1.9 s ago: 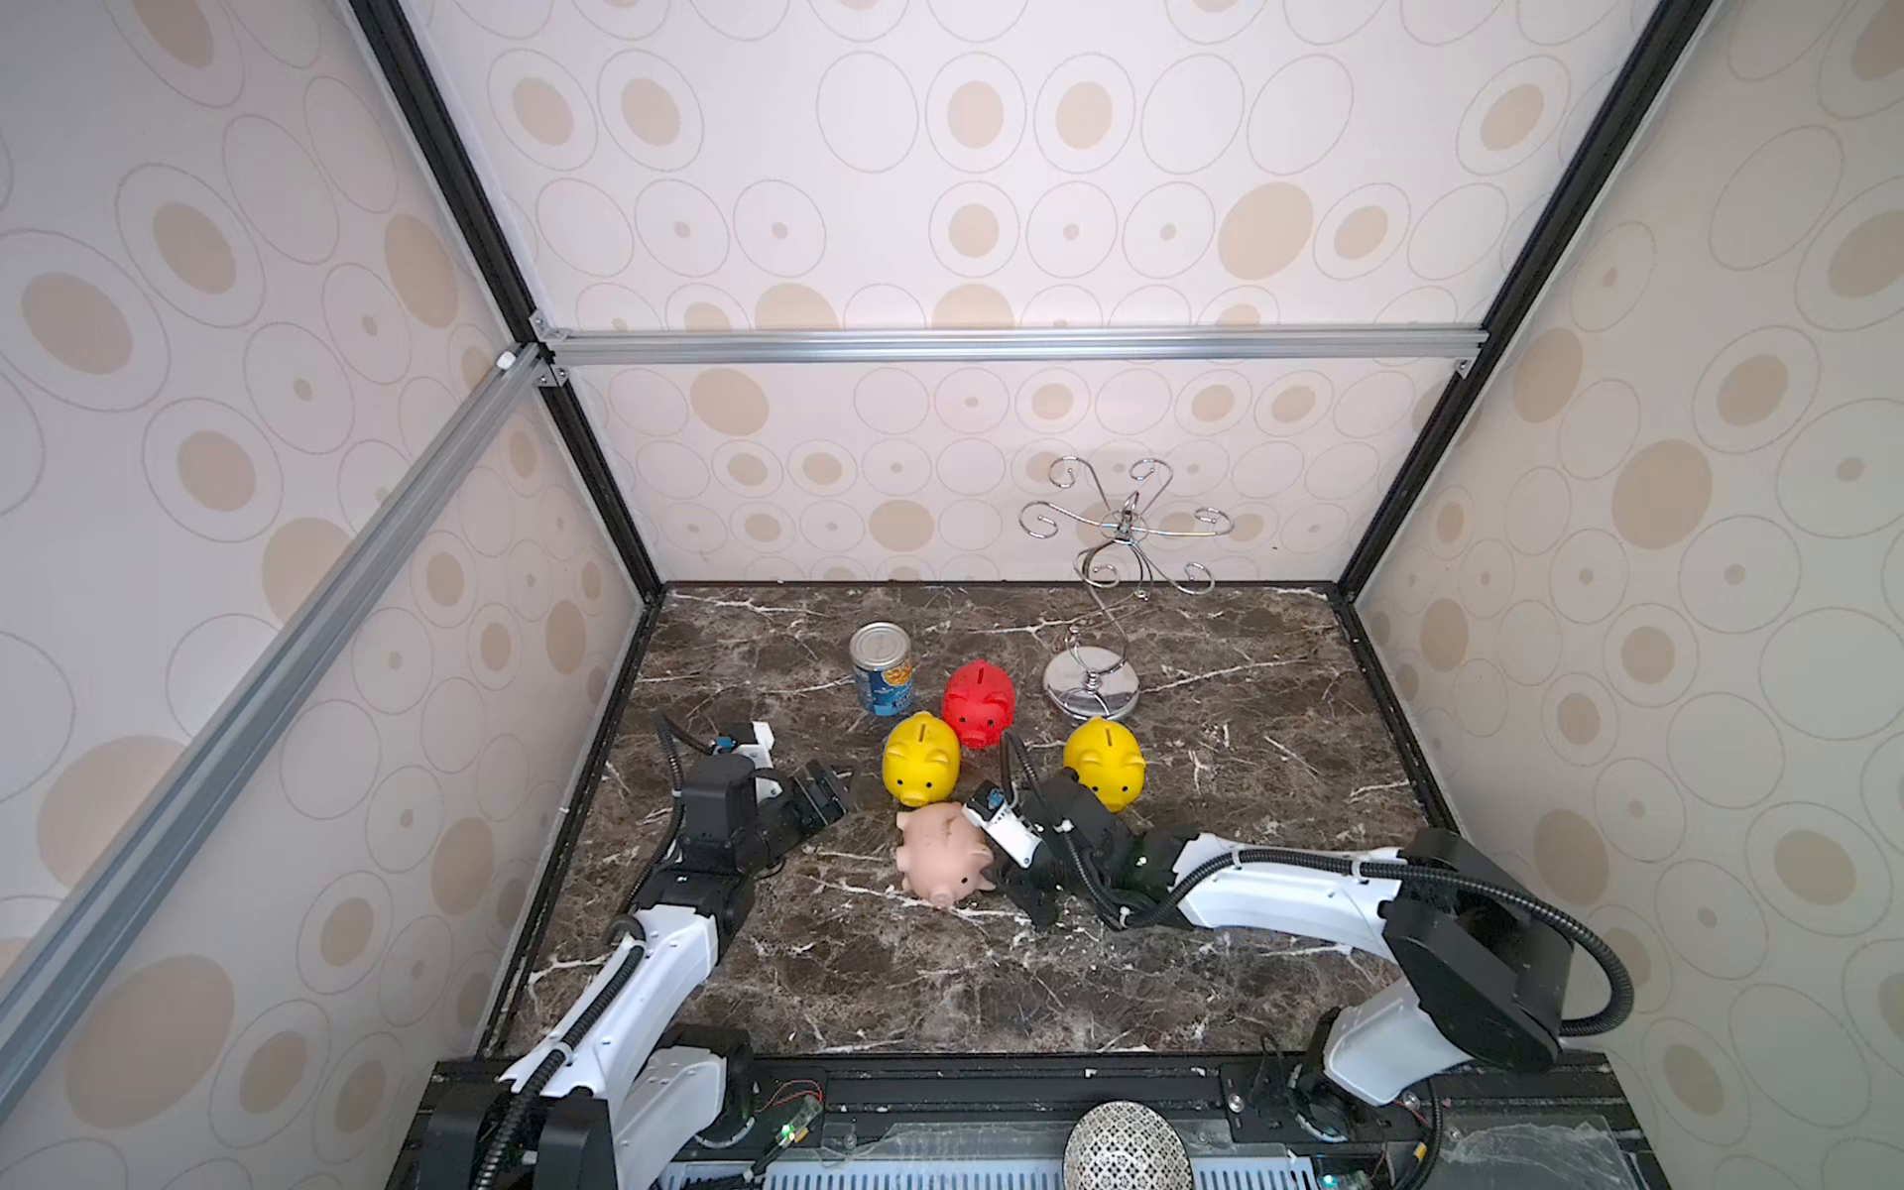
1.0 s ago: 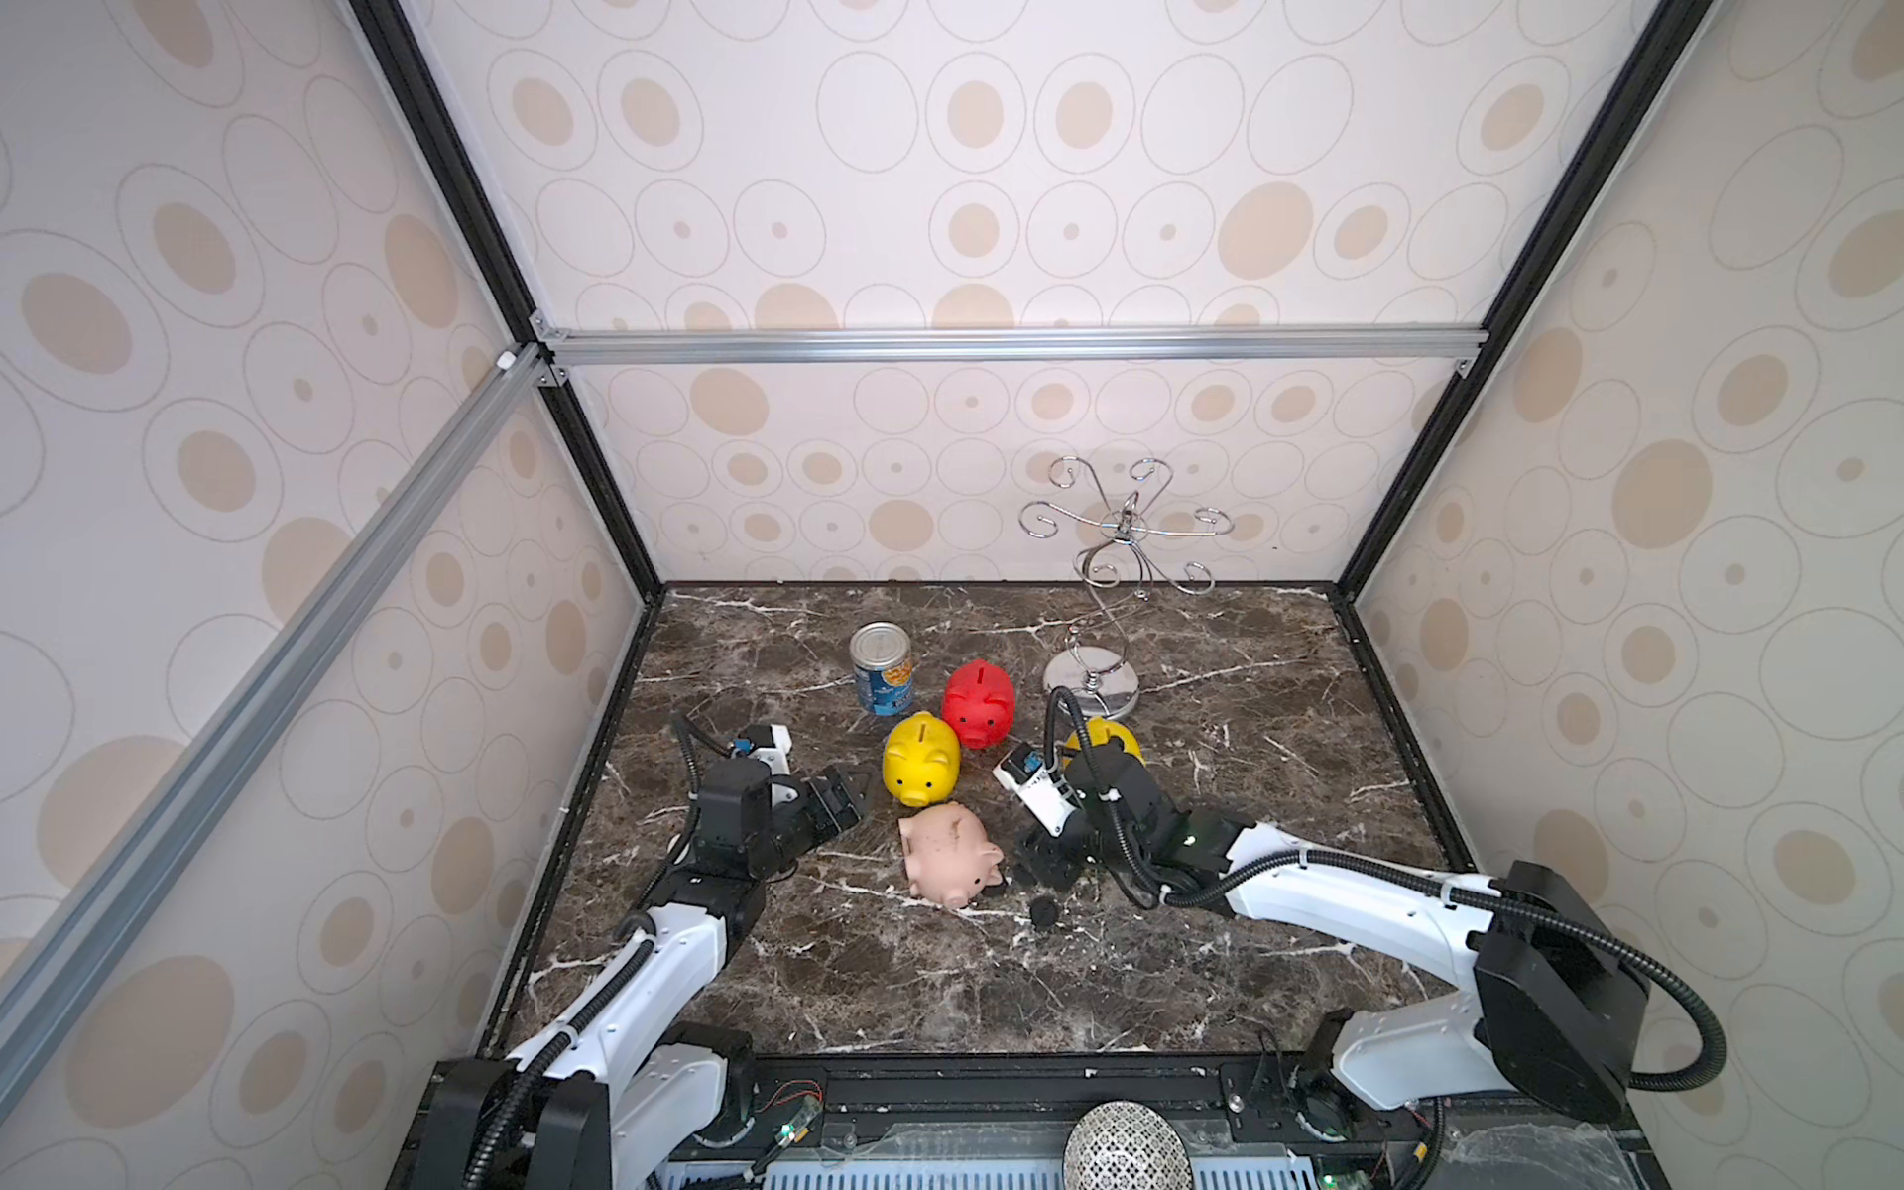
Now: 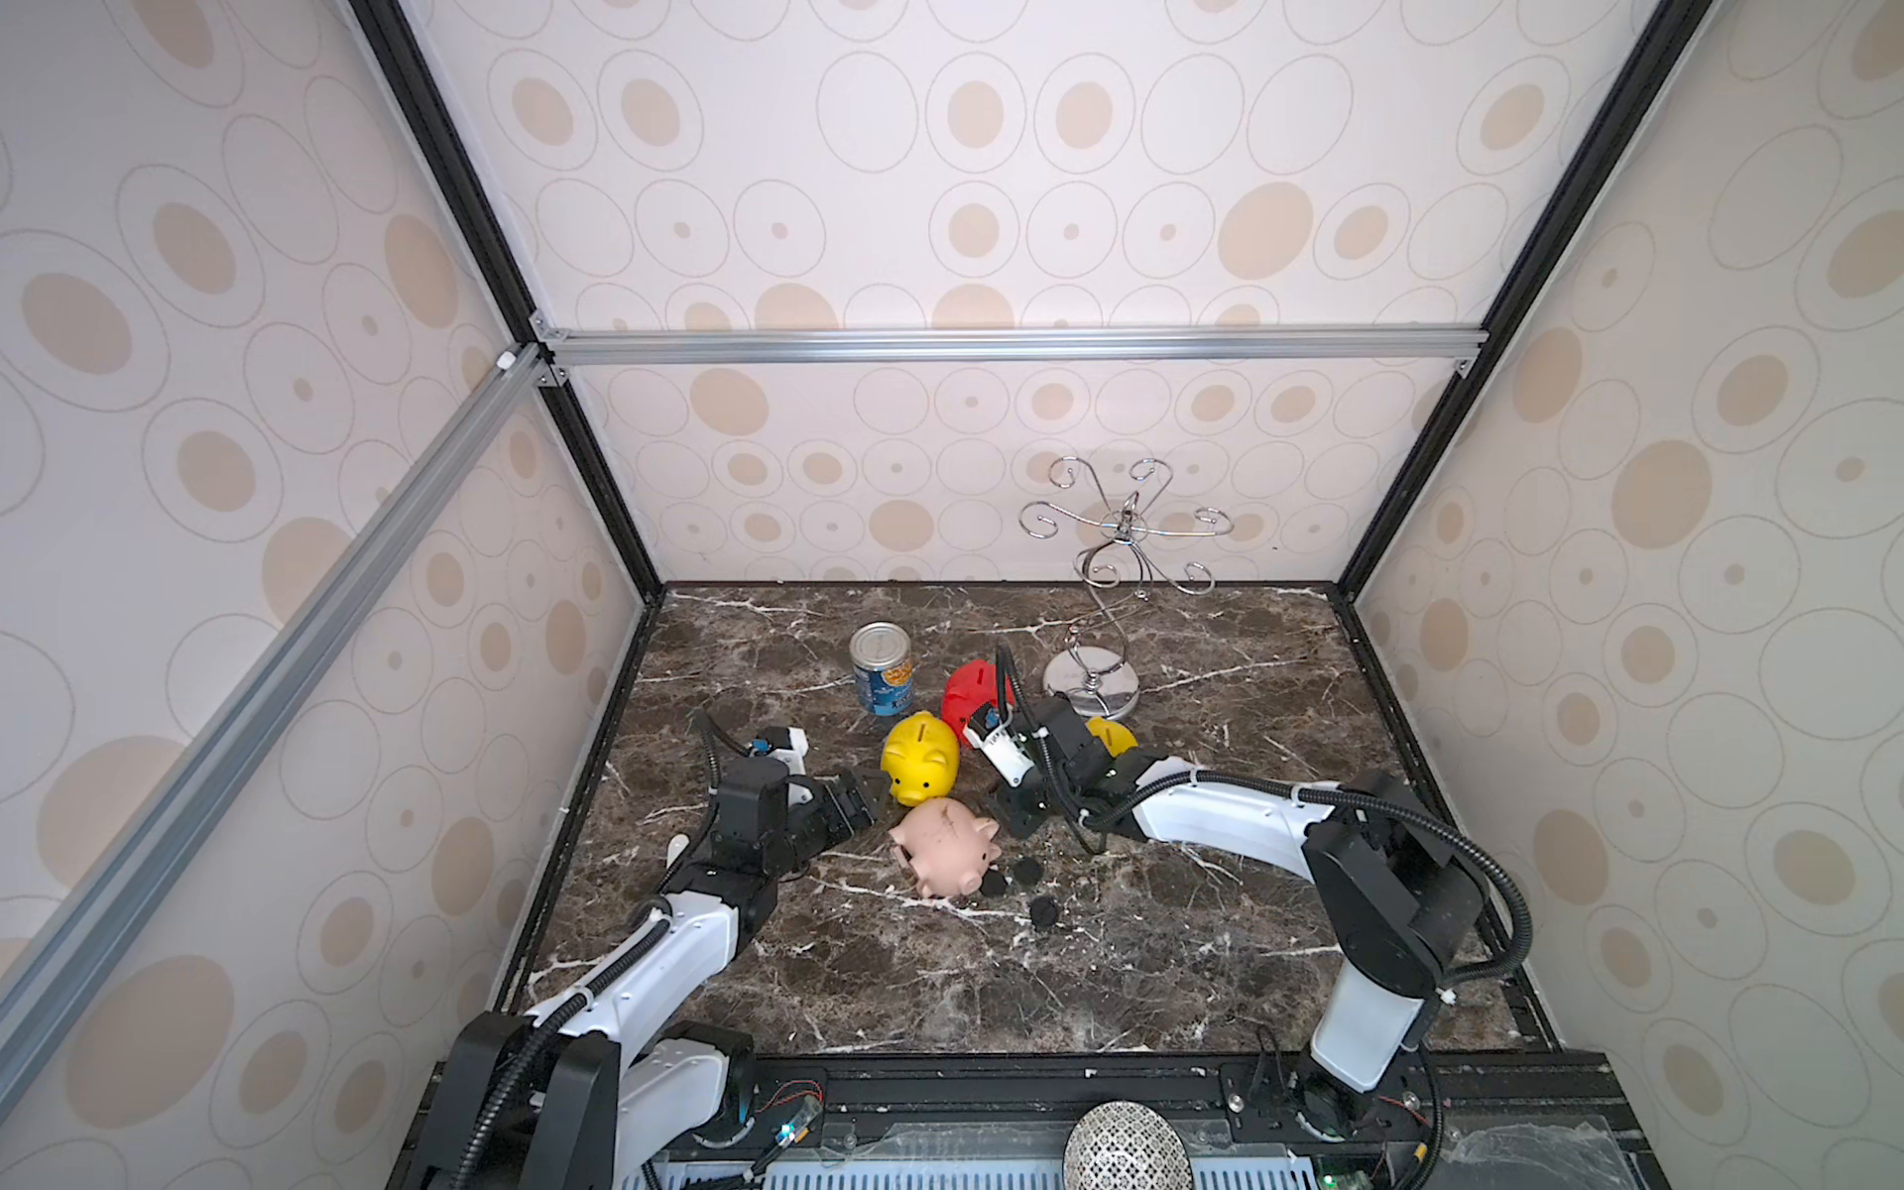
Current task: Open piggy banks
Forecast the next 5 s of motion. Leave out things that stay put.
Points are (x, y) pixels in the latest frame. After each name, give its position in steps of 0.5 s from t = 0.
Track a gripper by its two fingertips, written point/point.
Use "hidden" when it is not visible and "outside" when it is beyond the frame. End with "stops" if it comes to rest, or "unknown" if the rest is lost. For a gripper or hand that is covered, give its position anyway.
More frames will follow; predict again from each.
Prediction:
robot's left gripper: (843, 804)/(889, 779) (883, 803)/(932, 788) (893, 801)/(941, 789) (895, 801)/(942, 793) (873, 821)/(925, 812) (877, 795)/(931, 787) (887, 789)/(940, 783) (890, 803)/(943, 800) (890, 812)/(946, 809) stops
robot's right gripper: (978, 802)/(1003, 777) (1006, 784)/(1038, 756) (999, 838)/(1026, 814) (971, 813)/(998, 790) (960, 783)/(990, 760) (992, 840)/(1023, 816) (965, 874)/(999, 847) (966, 841)/(999, 818) (962, 841)/(989, 823) (978, 843)/(1002, 830) (978, 860)/(985, 861)

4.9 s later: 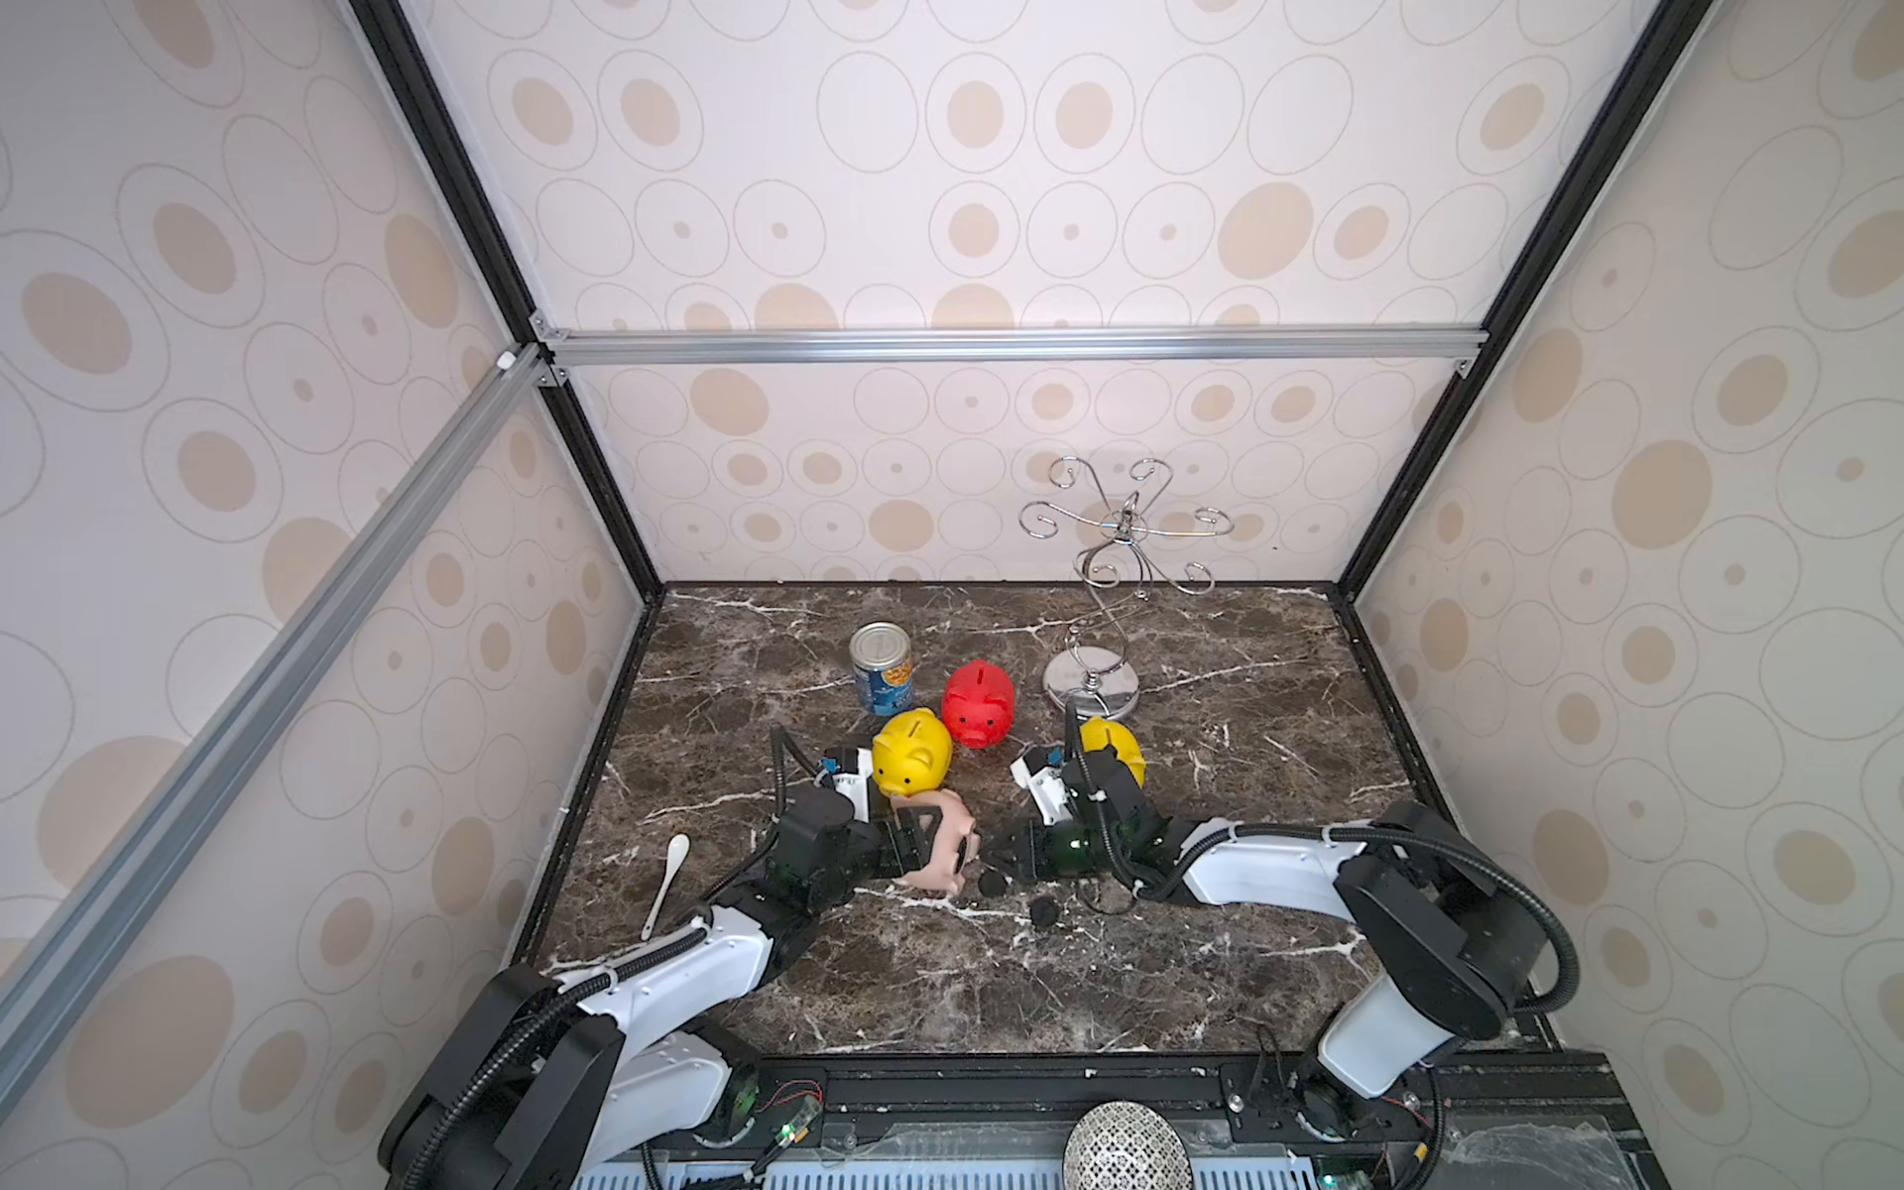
robot's right gripper: (982, 854)/(989, 854) (964, 846)/(971, 848) (960, 852)/(965, 854) (955, 853)/(960, 855) (948, 856)/(949, 856) (949, 853)/(949, 853) (953, 851)/(953, 851) (950, 852)/(950, 852) stops

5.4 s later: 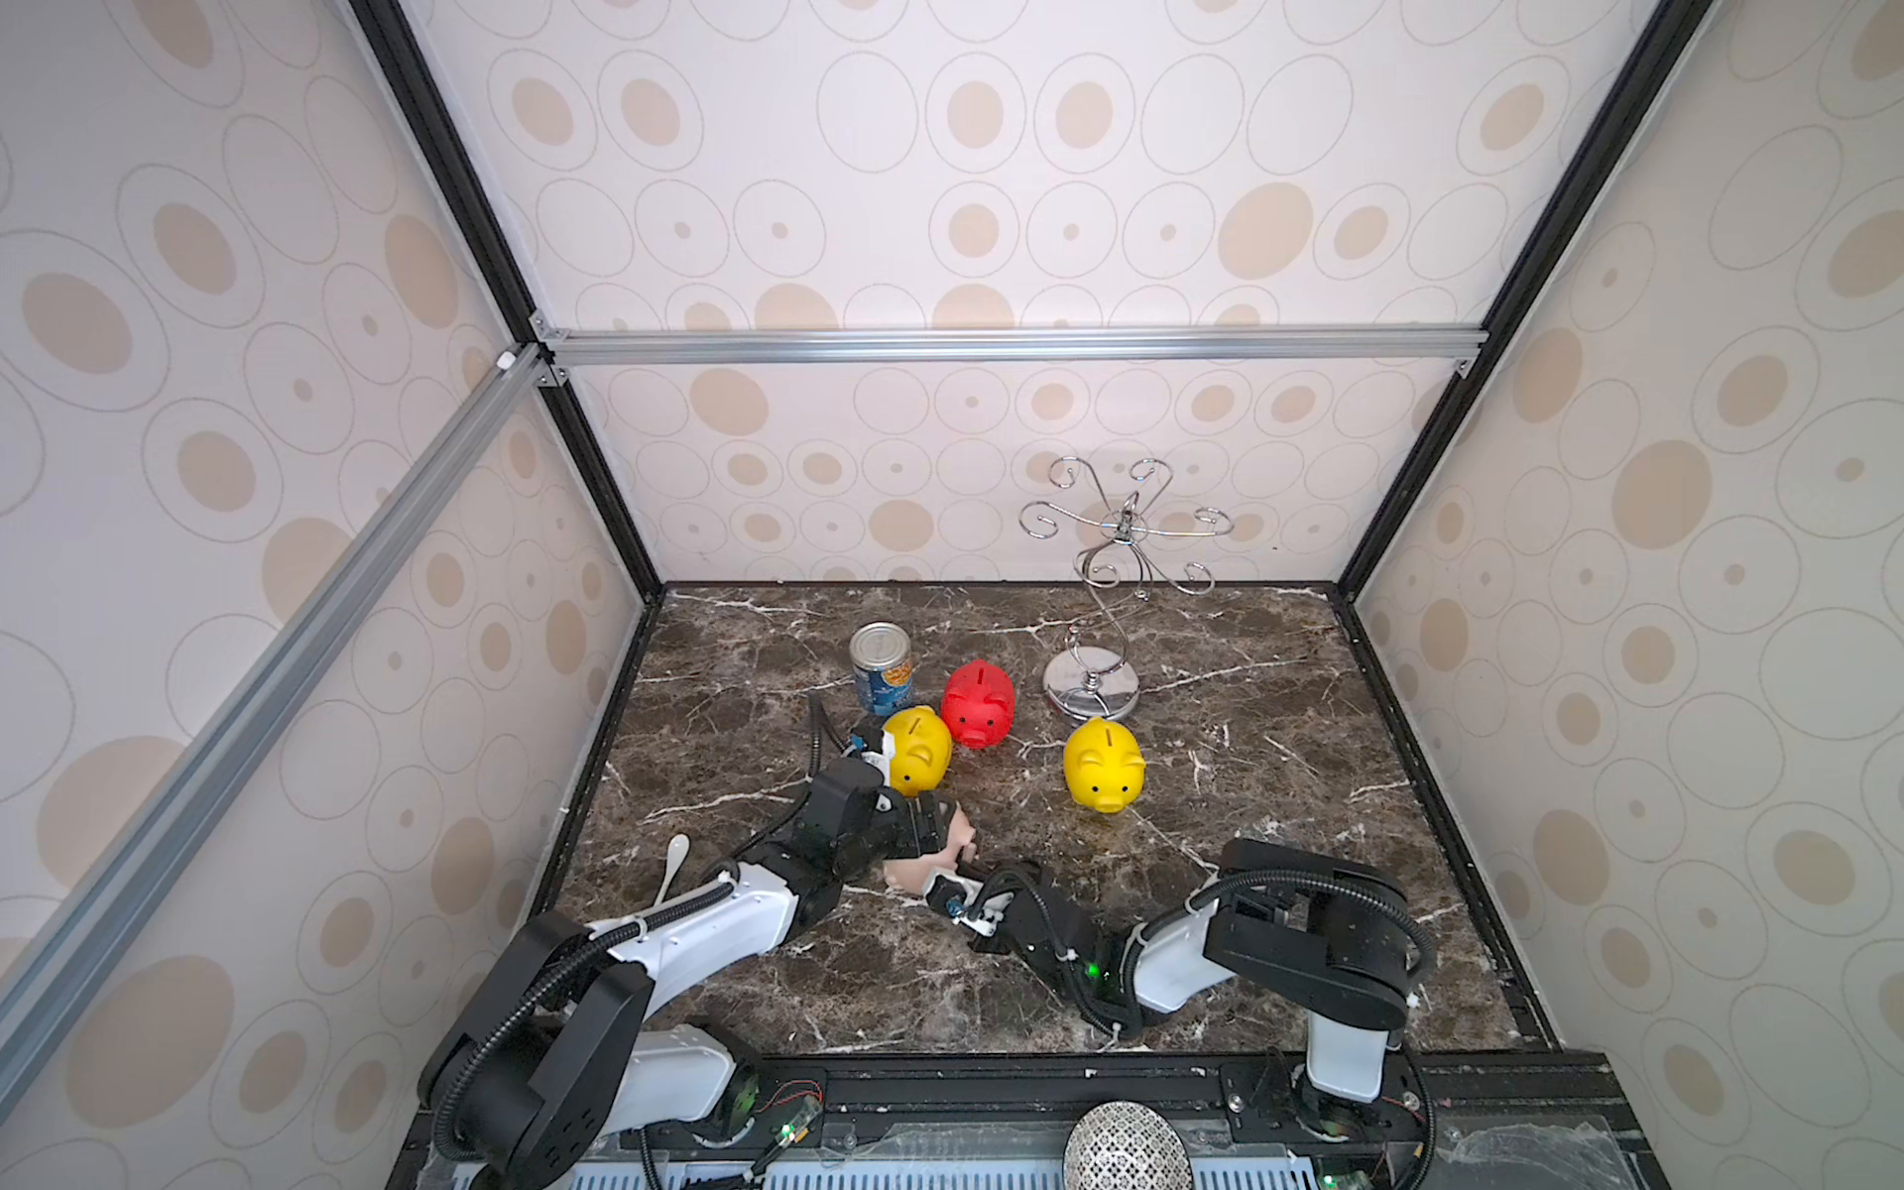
robot's left gripper: (895, 808)/(952, 805) (892, 796)/(951, 792) (907, 798)/(965, 801) (902, 794)/(967, 798) (881, 776)/(950, 776) (836, 773)/(908, 761) (790, 791)/(858, 764) (817, 796)/(880, 774) (863, 816)/(920, 801) stops
robot's right gripper: (954, 866)/(954, 866) (975, 872)/(975, 872) (983, 862)/(999, 840) (962, 876)/(972, 856) (942, 895)/(951, 874) (946, 874)/(963, 843) (952, 844)/(974, 815) (978, 793)/(1004, 766) (959, 833)/(979, 811) (965, 831)/(985, 809) (961, 879)/(973, 855)

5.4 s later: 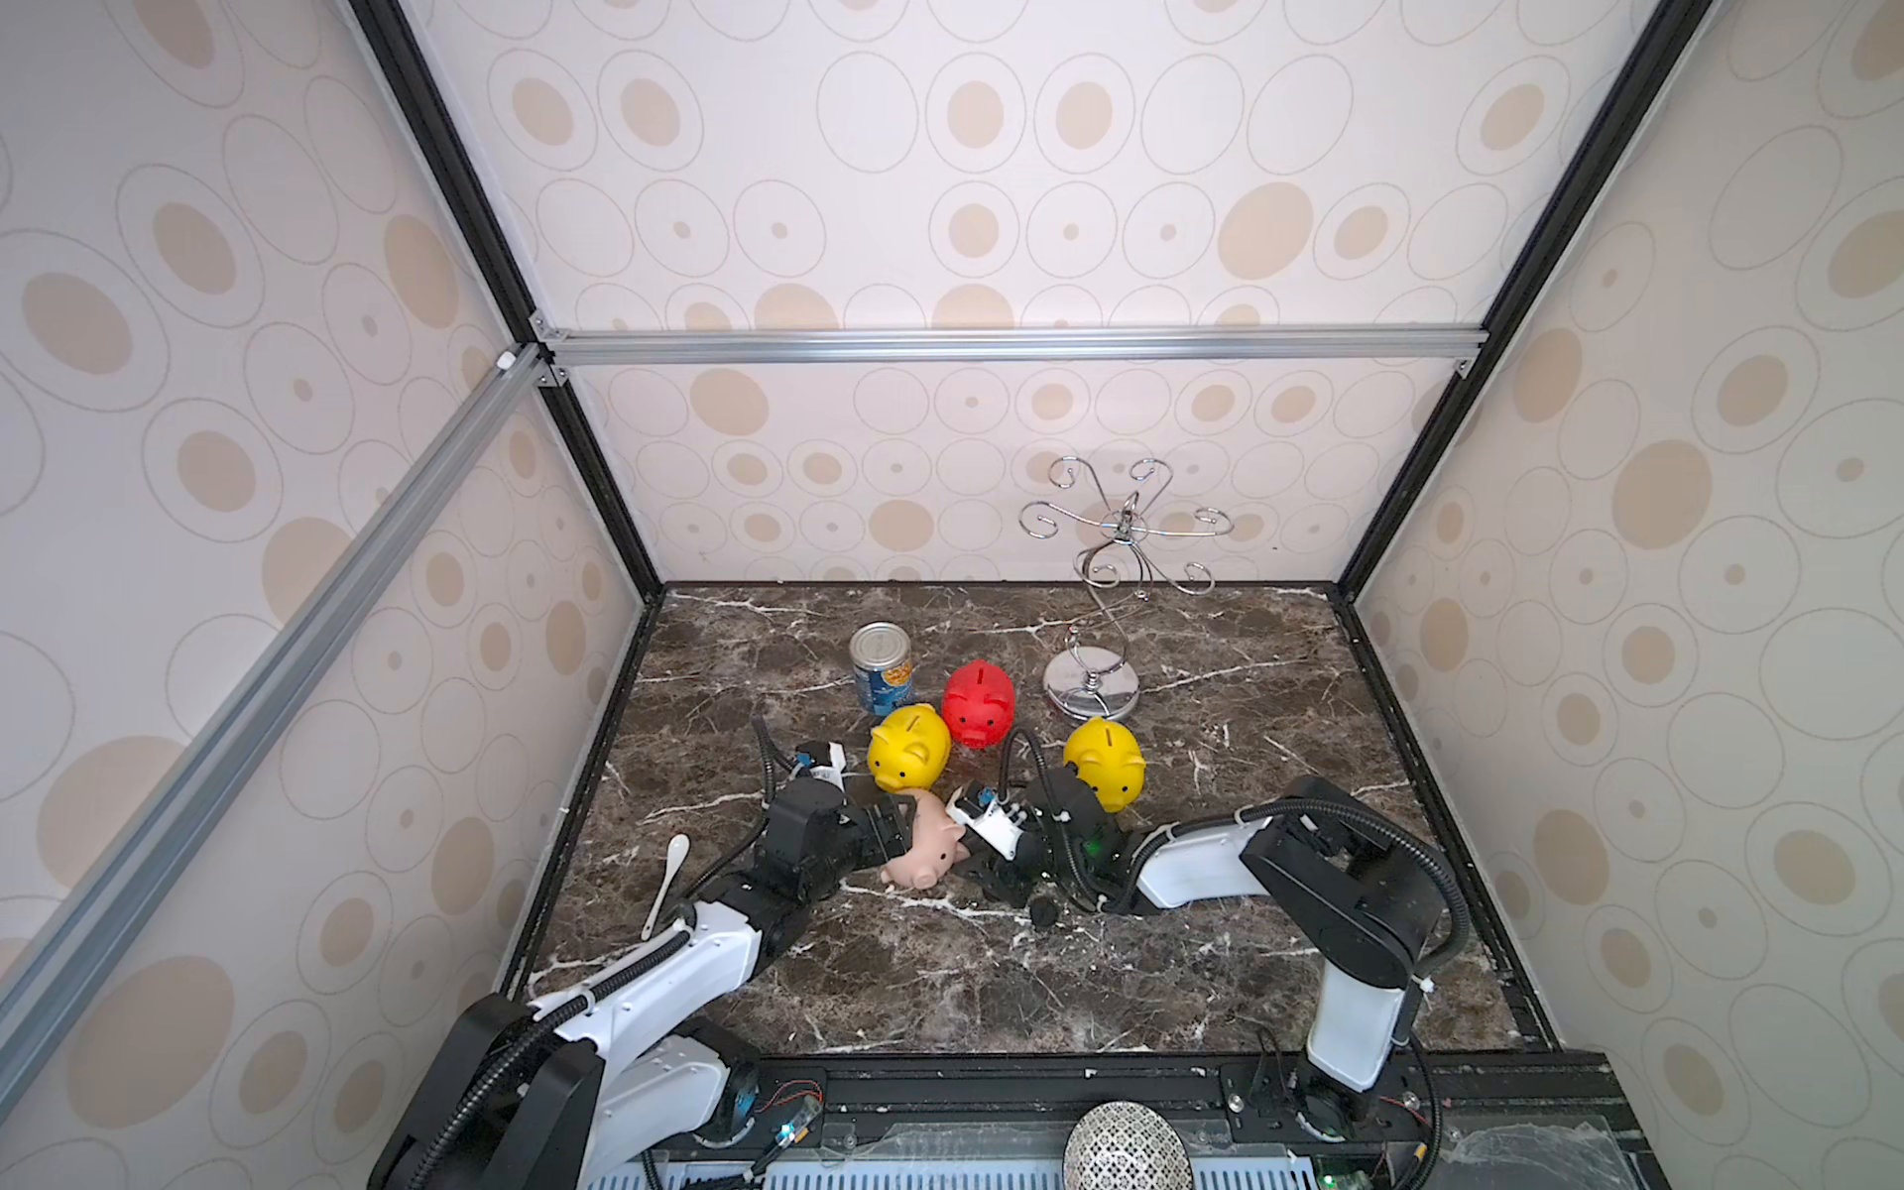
pink piggy bank: (919, 842) (910, 842) (898, 845) (890, 851) (899, 866) (912, 868) (929, 850) (956, 817) (975, 793) stops
robot's left gripper: (857, 818)/(912, 803) (850, 823)/(912, 807) (788, 833)/(853, 804) (783, 851)/(838, 823) (781, 873)/(837, 844) (797, 870)/(853, 842) (819, 867)/(872, 842) (855, 848)/(908, 826) (818, 784)/(888, 763) (713, 768)/(793, 730) (695, 786)/(779, 766)
robot's right gripper: (951, 869)/(961, 848) (946, 863)/(949, 856) (939, 865)/(942, 859) (934, 866)/(936, 860) (922, 863)/(926, 852) (909, 877)/(929, 831) (900, 893)/(940, 835) (952, 831)/(997, 787) (985, 808)/(1045, 753) (1098, 721)/(1182, 687) (1223, 742)/(1304, 733)

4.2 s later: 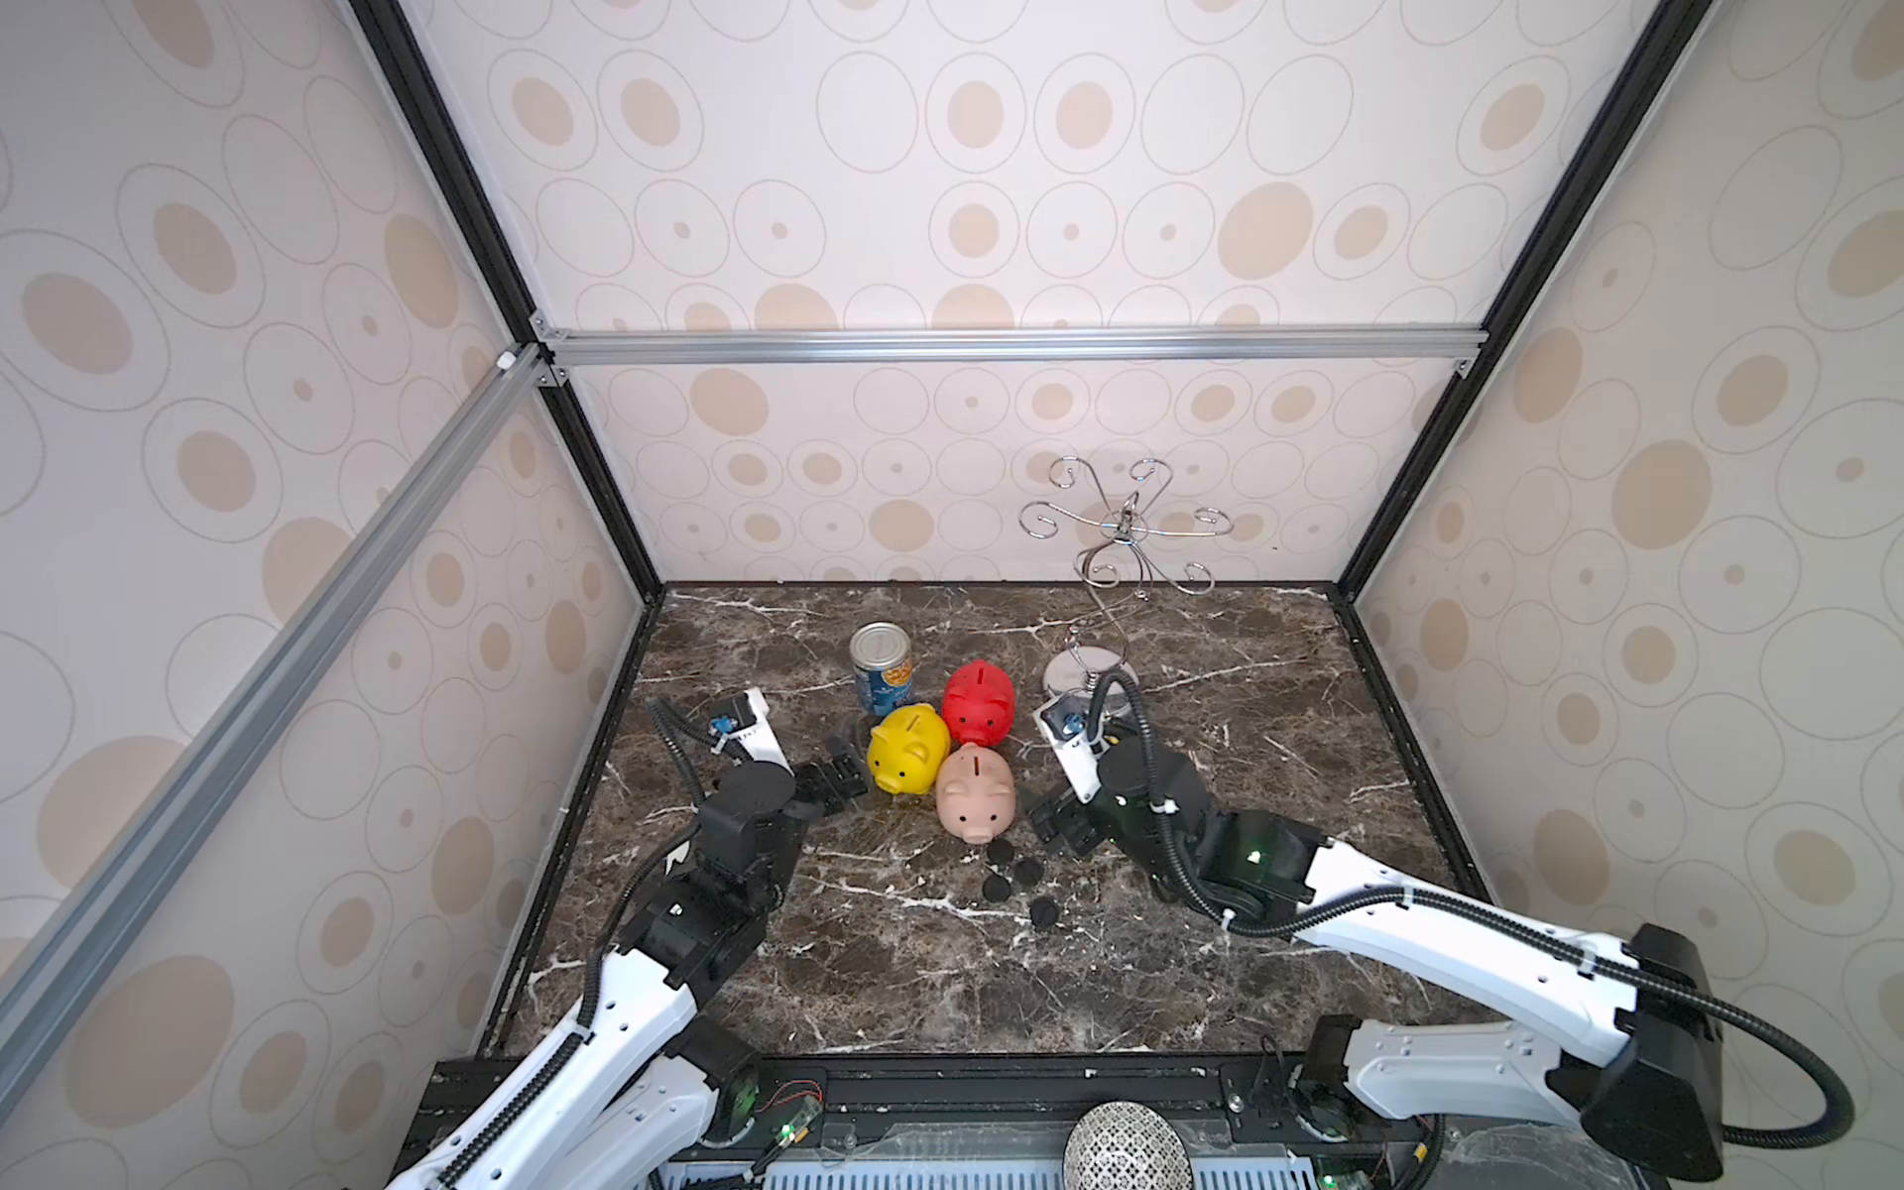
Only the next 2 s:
robot's left gripper: (777, 745)/(854, 721) (709, 783)/(793, 753) (678, 798)/(761, 776) (705, 756)/(785, 746) (708, 739)/(787, 732)
robot's right gripper: (1015, 782)/(1084, 731) (1180, 712)/(1267, 695) (1218, 752)/(1294, 746) stops

